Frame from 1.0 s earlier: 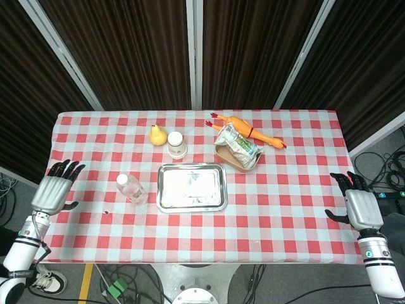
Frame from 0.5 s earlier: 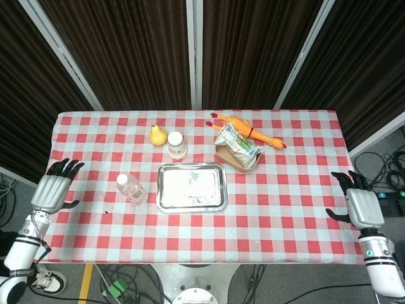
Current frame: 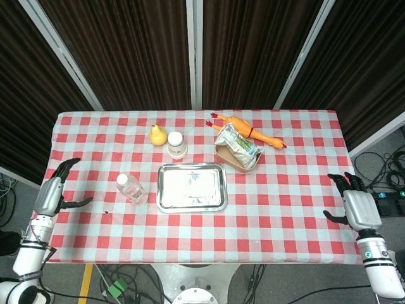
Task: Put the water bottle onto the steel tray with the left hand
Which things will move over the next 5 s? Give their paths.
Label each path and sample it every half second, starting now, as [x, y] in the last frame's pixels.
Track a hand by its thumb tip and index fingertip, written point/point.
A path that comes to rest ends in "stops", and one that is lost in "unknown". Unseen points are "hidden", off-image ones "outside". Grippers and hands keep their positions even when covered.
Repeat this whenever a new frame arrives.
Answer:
clear water bottle with white cap: [132, 189] [132, 189] [132, 189] [132, 189] [137, 182] [135, 176] [123, 170] [125, 154] [132, 151] [135, 151] [139, 152]
left robot hand: [92, 198]/[81, 159] [116, 203]/[103, 168] [126, 201]/[113, 170] [141, 195]/[129, 164] [151, 186]/[138, 160] [149, 178]/[134, 159] [137, 170]/[125, 153] [141, 155]/[131, 138] [147, 153]/[137, 136] [150, 153]/[141, 136] [155, 155]/[146, 137]

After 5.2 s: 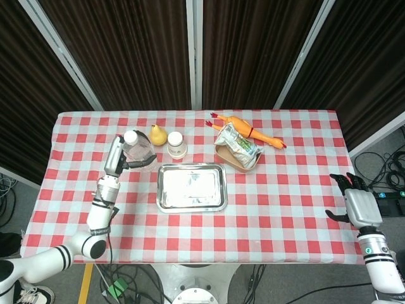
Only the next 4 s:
clear water bottle with white cap: [140, 152] [139, 151] [163, 163] [168, 169] [170, 175] [170, 176] stops
left robot hand: [156, 155]/[147, 137] [154, 154]/[146, 136] [179, 166]/[169, 148] [183, 171]/[175, 155] [184, 176]/[178, 160] [185, 179]/[177, 149] [181, 173]/[173, 139] [144, 147]/[132, 111] [104, 149]/[102, 116]

